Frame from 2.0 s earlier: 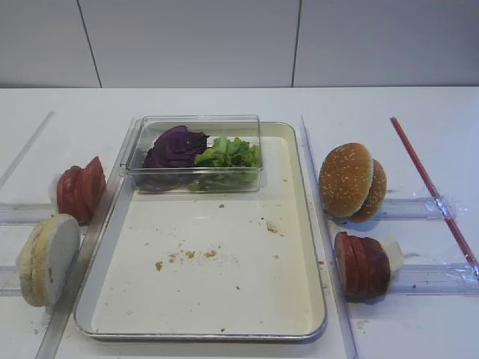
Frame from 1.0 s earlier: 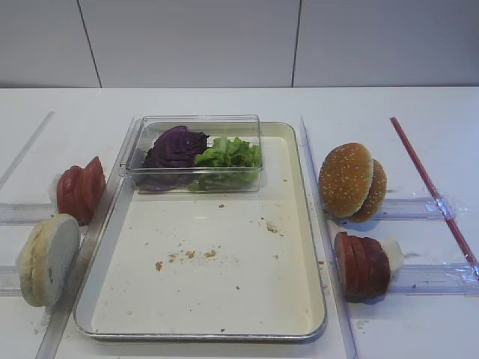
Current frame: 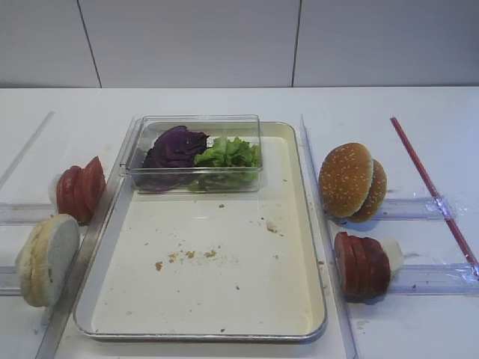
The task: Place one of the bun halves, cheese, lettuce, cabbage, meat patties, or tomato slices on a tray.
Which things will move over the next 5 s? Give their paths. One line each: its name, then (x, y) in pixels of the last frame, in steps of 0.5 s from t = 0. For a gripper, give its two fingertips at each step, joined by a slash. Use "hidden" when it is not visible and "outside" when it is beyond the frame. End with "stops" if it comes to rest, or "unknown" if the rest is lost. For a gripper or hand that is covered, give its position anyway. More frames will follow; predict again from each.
plain white bun half: (55, 260) (55, 260) (55, 260) (57, 260) (61, 259) (62, 258) (59, 257) (70, 245) (80, 233) (139, 237) (206, 243)
plain white bun half: (40, 261) (40, 261) (40, 261) (41, 261) (40, 261) (37, 262) (37, 261) (22, 291) (7, 322) (2, 328) (1, 328)
robot's left gripper: outside outside (12, 221)/(47, 225) (41, 241)/(75, 244) (56, 231)/(85, 233) (61, 240)/(89, 241) (62, 241)/(77, 242) (65, 236)/(71, 236) (73, 223)/(78, 222) (134, 219)/(139, 219) (205, 227)/(209, 226)

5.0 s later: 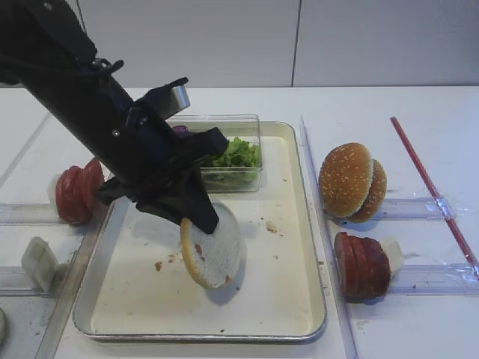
plain white bun half: (211, 244) (216, 244) (219, 242) (222, 248) (224, 260) stops
robot's left gripper: (208, 229)/(211, 227) (214, 230)/(217, 229) (216, 230)/(219, 229) (212, 233)/(217, 232) (186, 243)/(212, 239) (159, 208)/(191, 206) (111, 148)/(144, 152) outside/(29, 131) outside outside outside

